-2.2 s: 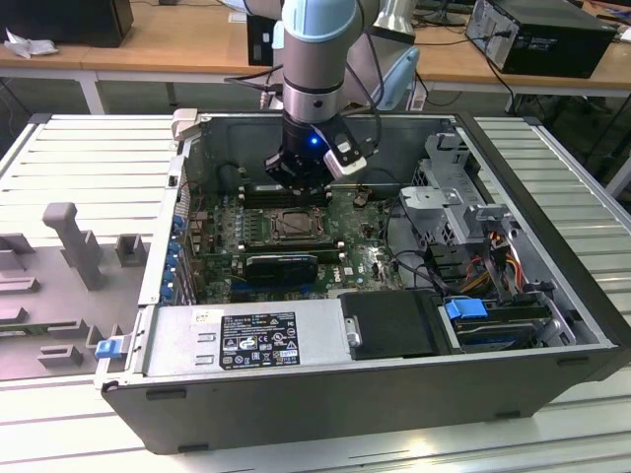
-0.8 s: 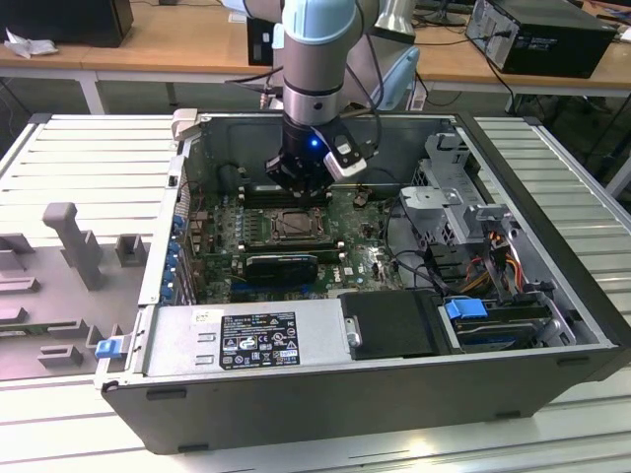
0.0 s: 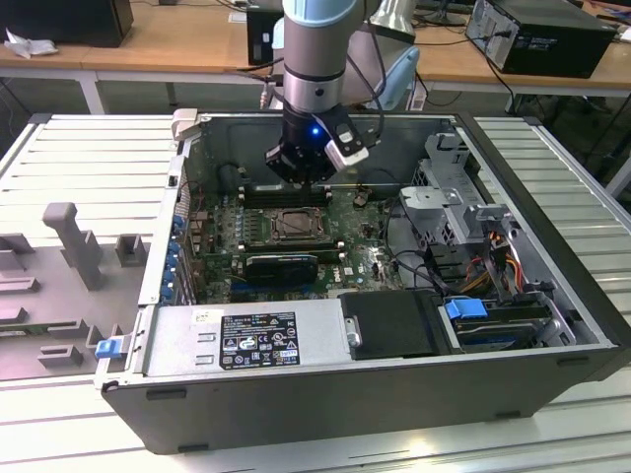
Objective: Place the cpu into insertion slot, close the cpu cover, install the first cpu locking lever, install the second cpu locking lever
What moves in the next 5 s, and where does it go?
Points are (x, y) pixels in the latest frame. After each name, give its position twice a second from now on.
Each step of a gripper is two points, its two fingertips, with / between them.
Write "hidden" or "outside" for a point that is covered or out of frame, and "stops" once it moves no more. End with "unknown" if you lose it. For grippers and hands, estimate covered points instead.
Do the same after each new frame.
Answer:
gripper: (304, 198)/(304, 198) (305, 198)/(304, 198) (305, 200)/(305, 200) (305, 200)/(305, 200) (305, 202)/(305, 202) (306, 195)/(306, 195) (307, 182)/(307, 182) (308, 191)/(308, 191) (310, 207)/(310, 207) (311, 220)/(311, 220) (309, 226)/(309, 226)

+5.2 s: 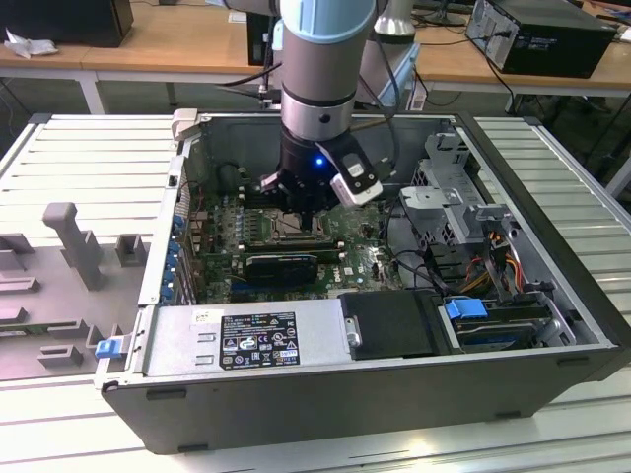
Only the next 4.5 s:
gripper: (305, 228)/(304, 228) (293, 230)/(293, 230) (288, 235)/(287, 235) (286, 239)/(286, 239) (278, 239)/(278, 239) (274, 241)/(274, 241) (273, 241)/(273, 241) stops

